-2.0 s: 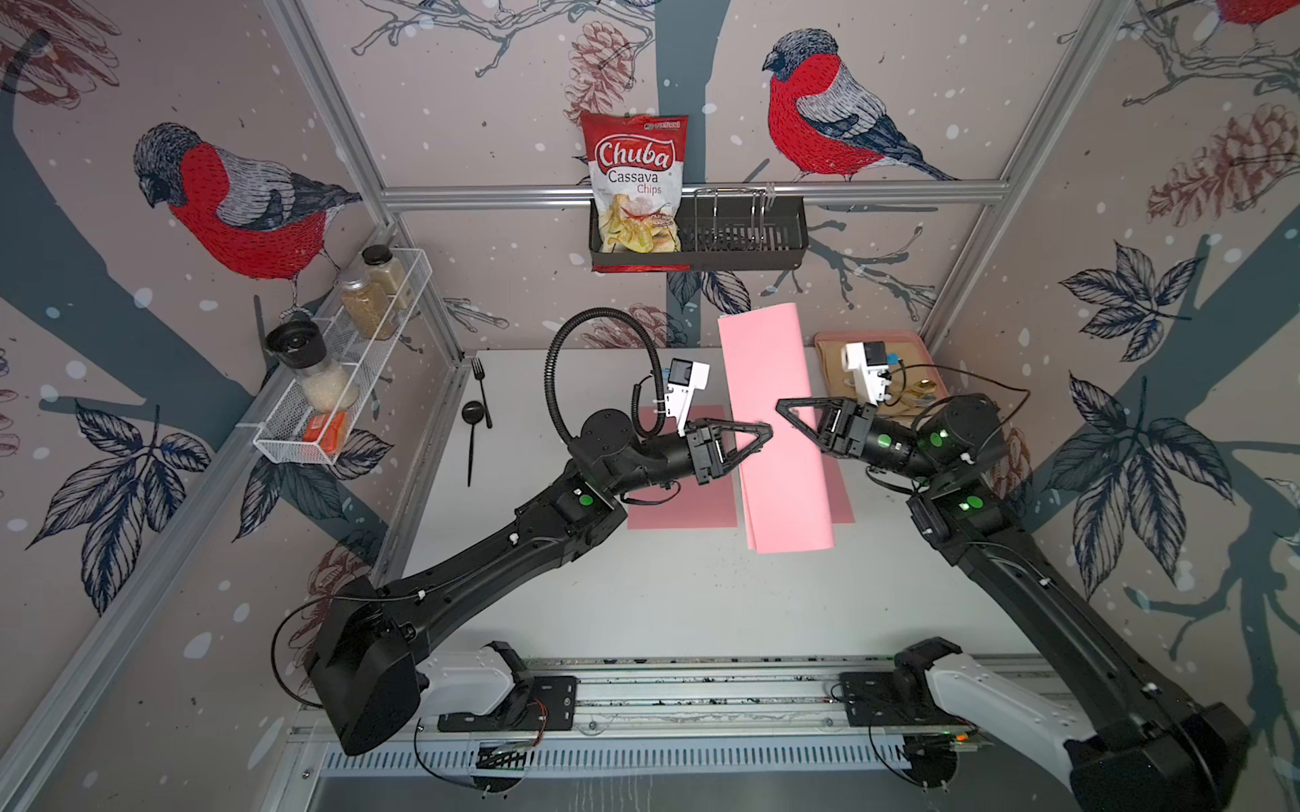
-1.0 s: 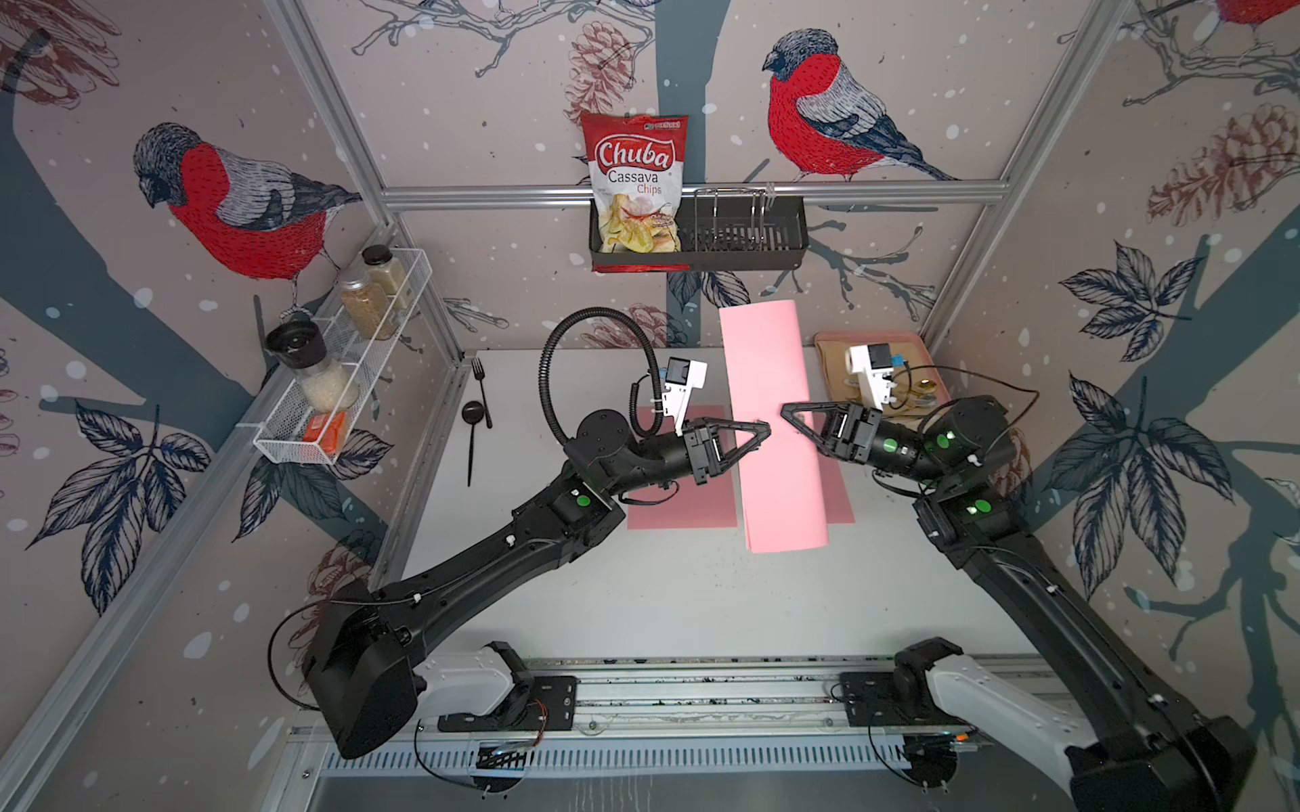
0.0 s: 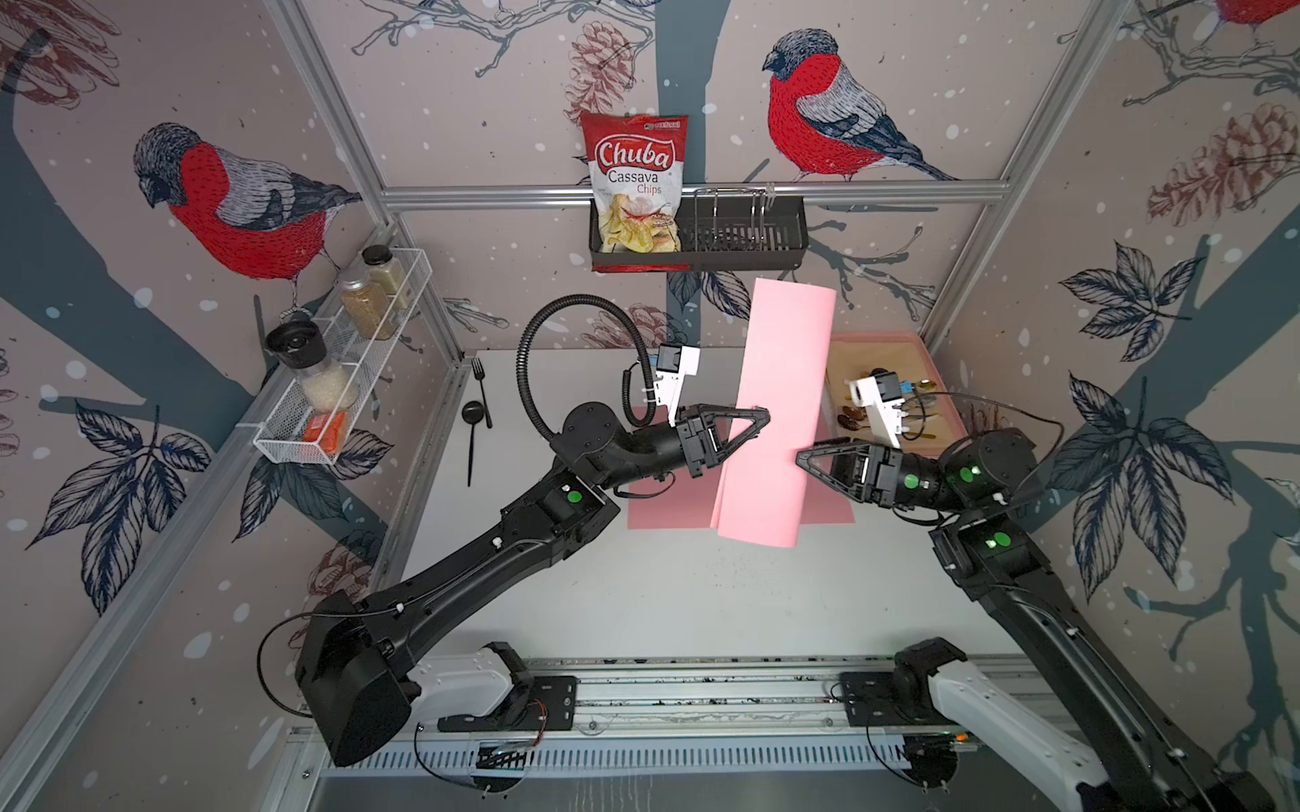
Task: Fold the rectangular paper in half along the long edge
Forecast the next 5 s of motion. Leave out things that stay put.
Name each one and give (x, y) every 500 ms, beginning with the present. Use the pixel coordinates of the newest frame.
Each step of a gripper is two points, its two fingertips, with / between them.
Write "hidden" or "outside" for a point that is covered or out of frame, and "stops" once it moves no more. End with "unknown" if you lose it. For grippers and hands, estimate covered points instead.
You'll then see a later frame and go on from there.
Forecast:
robot's right gripper: (798, 456)/(789, 451) (794, 458)/(788, 455) (795, 442)/(791, 441) (804, 435)/(798, 432) (808, 466)/(794, 458) (804, 480)/(787, 470) (798, 472)/(788, 467) (797, 468)/(789, 463) (801, 446)/(791, 439) (812, 433)/(798, 427) (814, 434)/(796, 426)

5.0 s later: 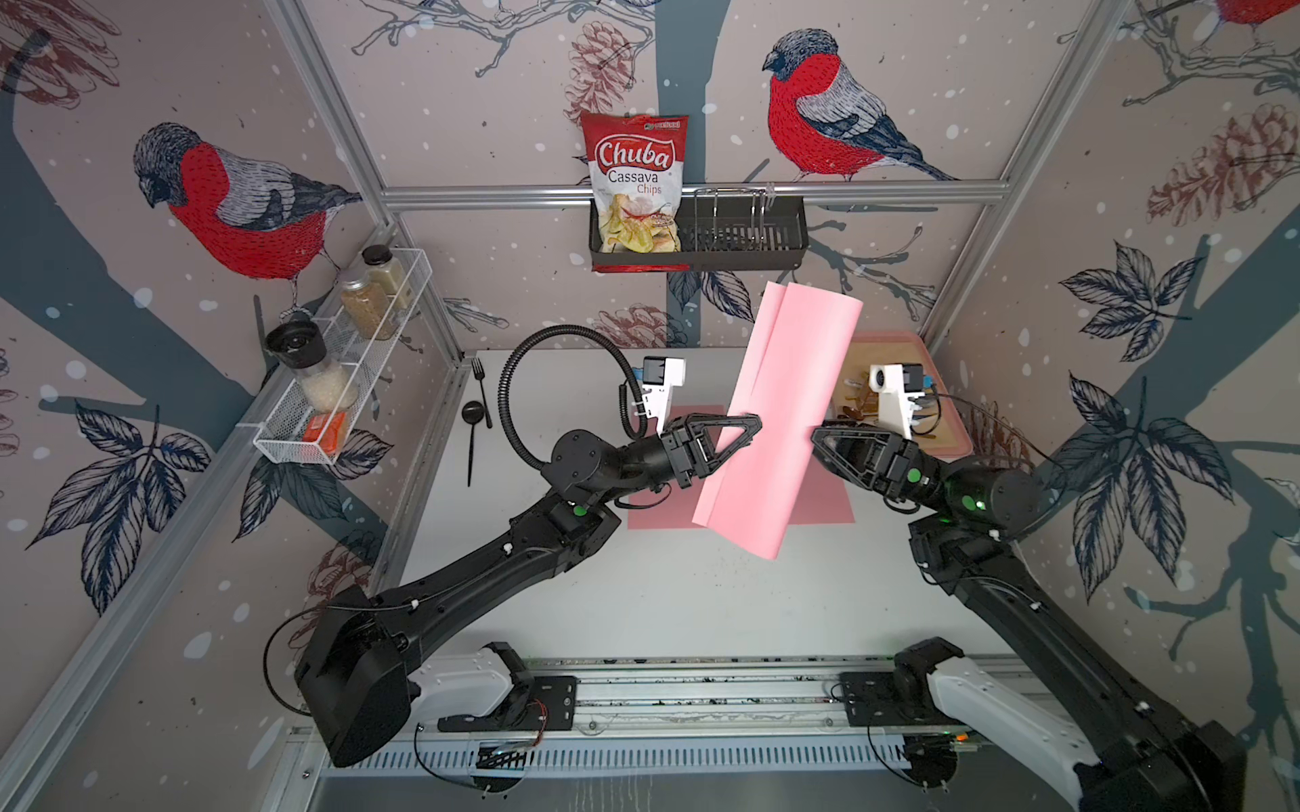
robot's left gripper: (758, 422)/(758, 424) (760, 422)/(760, 423) (758, 423)/(758, 424) (758, 423)/(758, 425) (758, 423)/(759, 427) (759, 424)/(759, 427) (759, 424)/(760, 427) (760, 426)/(760, 428) (760, 428)/(760, 428) (762, 434)/(762, 434) (772, 448)/(772, 448)
robot's right gripper: (814, 434)/(796, 426) (788, 434)/(775, 429) (795, 438)/(780, 431) (792, 435)/(782, 431) (783, 428)/(777, 424) (777, 426)/(775, 422) (777, 425)/(777, 421) (778, 427)/(779, 422) (779, 426)/(781, 420) (790, 412)/(792, 404) (798, 392)/(800, 383)

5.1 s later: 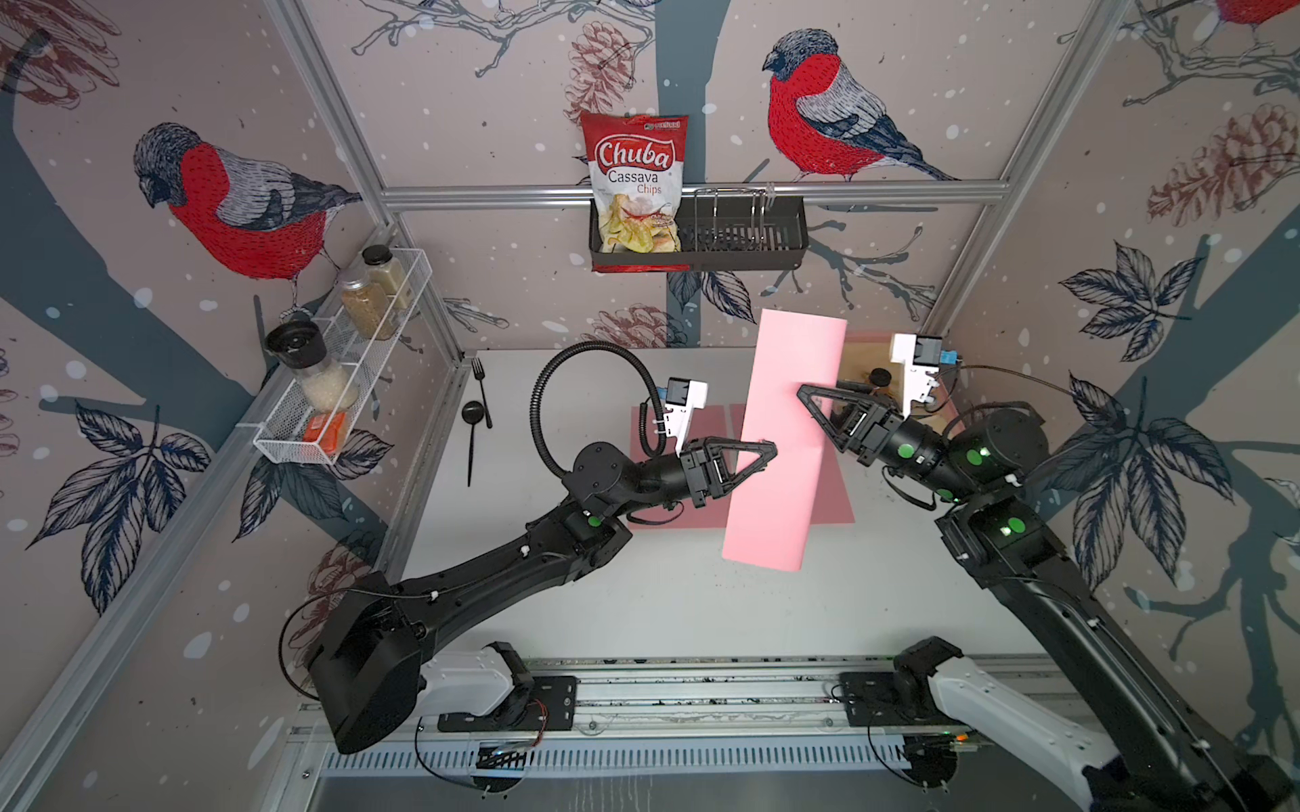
light pink paper sheet: (784, 438) (786, 441) (786, 441) (788, 442) (786, 436) (776, 400) (768, 388) stops
robot's left gripper: (773, 450)/(773, 451) (773, 452)/(773, 453) (773, 451)/(774, 454) (774, 452)/(774, 454) (773, 450)/(773, 450) (764, 419)/(764, 419) (757, 404)/(757, 405) stops
robot's right gripper: (801, 389)/(804, 381) (813, 379)/(817, 374) (815, 379)/(818, 375) (815, 378)/(818, 375) (822, 380)/(829, 372) (827, 437)/(814, 417) (818, 483)/(793, 457) (800, 472)/(788, 458) (793, 464)/(788, 457) stops

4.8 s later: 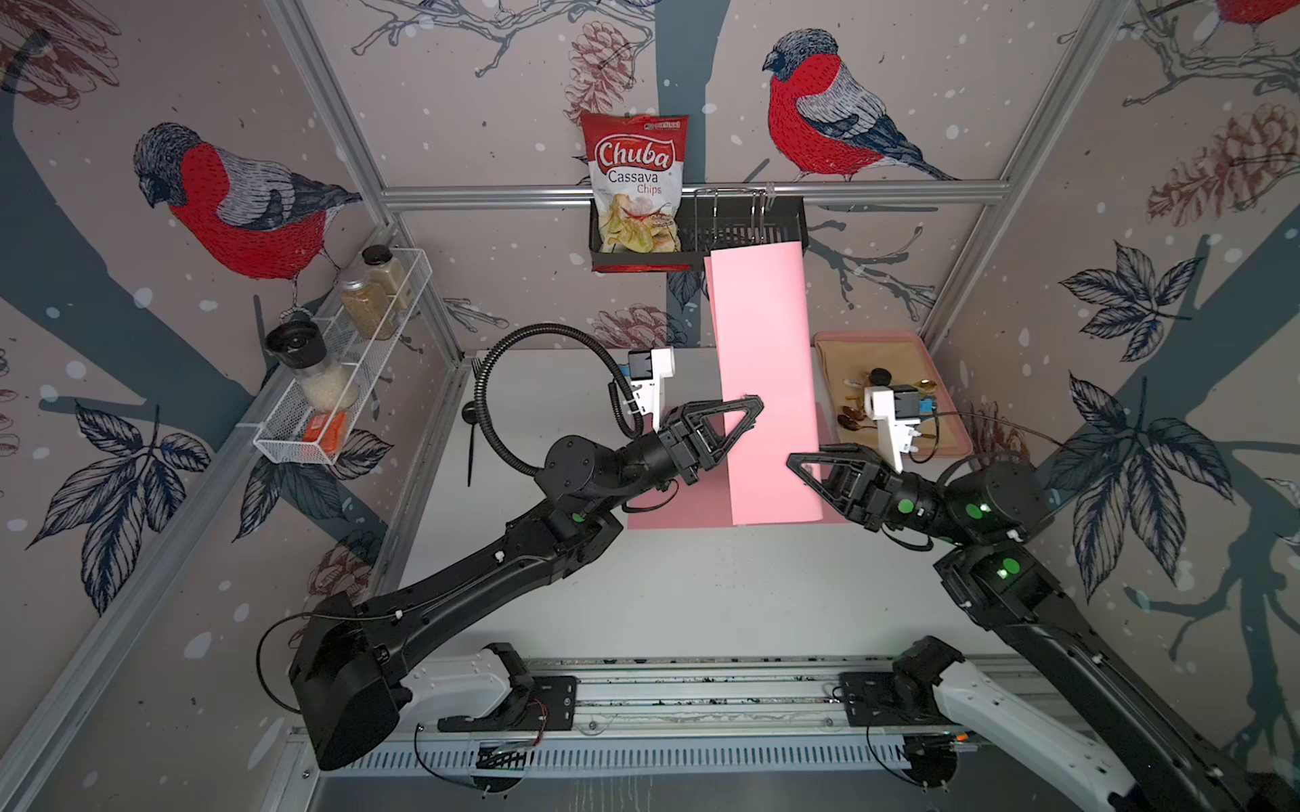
light pink paper sheet: (768, 384) (768, 385) (774, 398) (780, 413) stops
robot's left gripper: (758, 402)/(759, 404) (759, 404)/(759, 404) (762, 414)/(762, 414) (770, 431)/(770, 431) stops
robot's right gripper: (790, 458)/(787, 453) (791, 459)/(787, 452) (803, 429)/(801, 411) (809, 404)/(811, 389) (808, 409)/(807, 390) (772, 436)/(776, 423) (780, 428)/(783, 422) (788, 425)/(789, 423) (800, 434)/(801, 433) (816, 430)/(816, 429) (806, 428)/(807, 420)

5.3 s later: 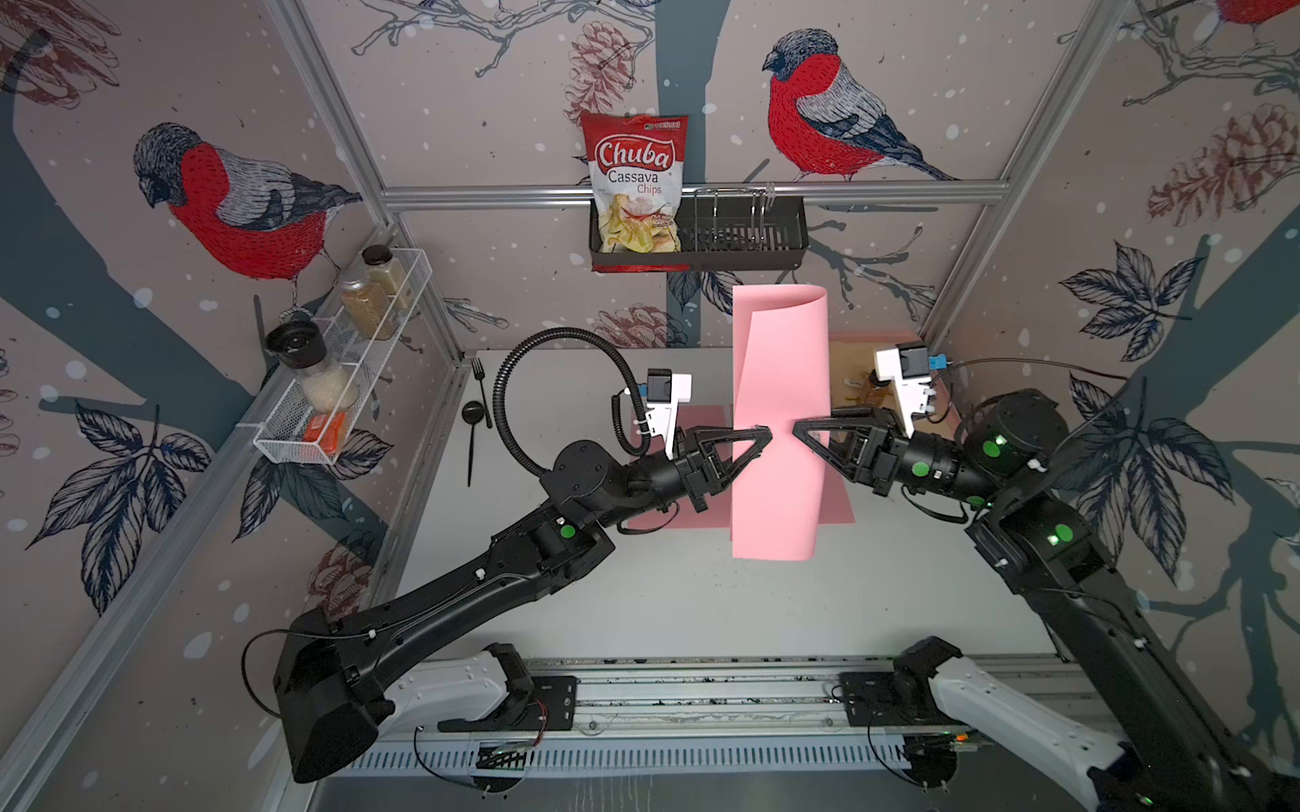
robot's right gripper: (796, 427)/(797, 419) (785, 425)/(785, 424) (786, 426)/(786, 426) (783, 435)/(783, 435) (778, 434)/(778, 434) (782, 433)/(783, 426) (808, 418)/(808, 414) (819, 424)/(817, 419) (825, 428)/(821, 412) (818, 453)/(818, 453) (823, 450)/(823, 450)

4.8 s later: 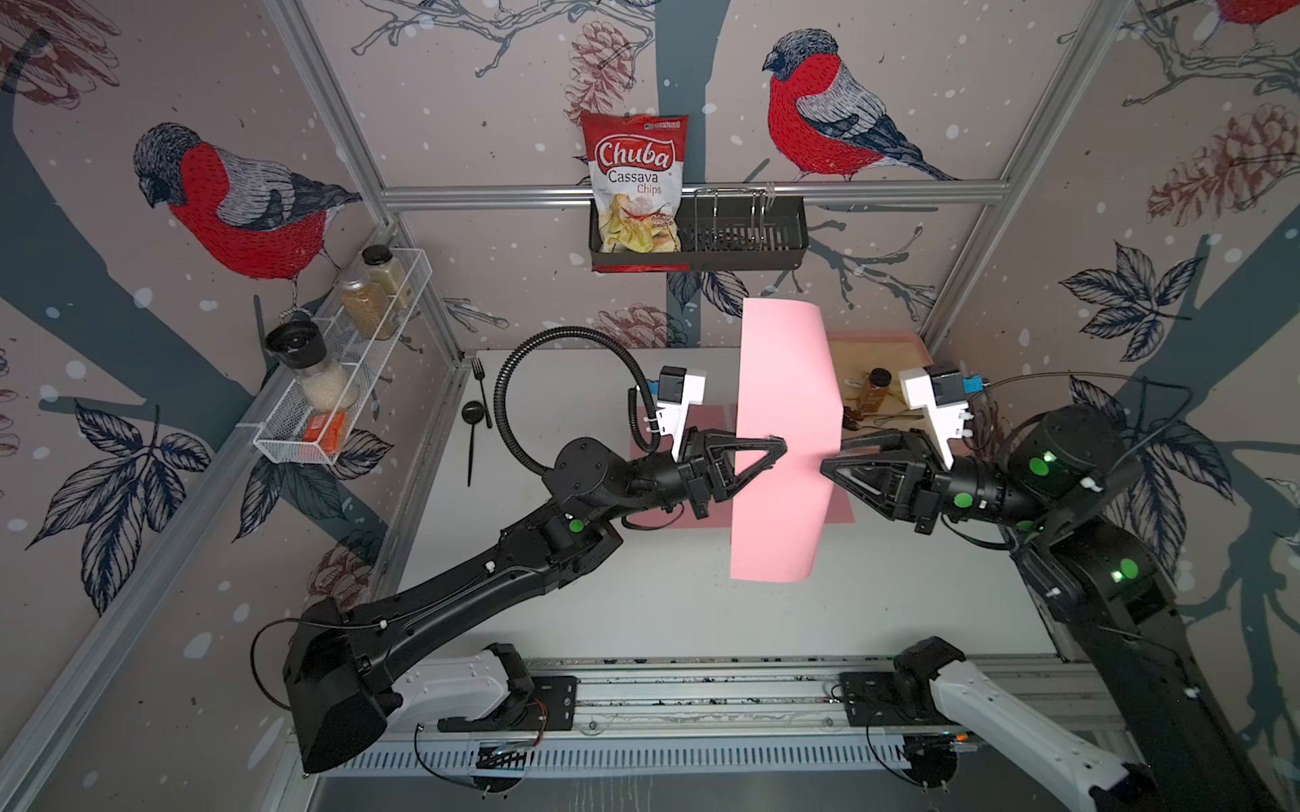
robot's right gripper: (822, 463)/(820, 450) (829, 434)/(829, 433) (831, 417)/(831, 417) (839, 400)/(839, 397) (845, 383)/(845, 383) (853, 365)/(853, 364) (859, 352)/(859, 349) (862, 339)/(861, 336) (863, 327)/(863, 326) (873, 386)/(874, 362) (870, 442)/(864, 418)

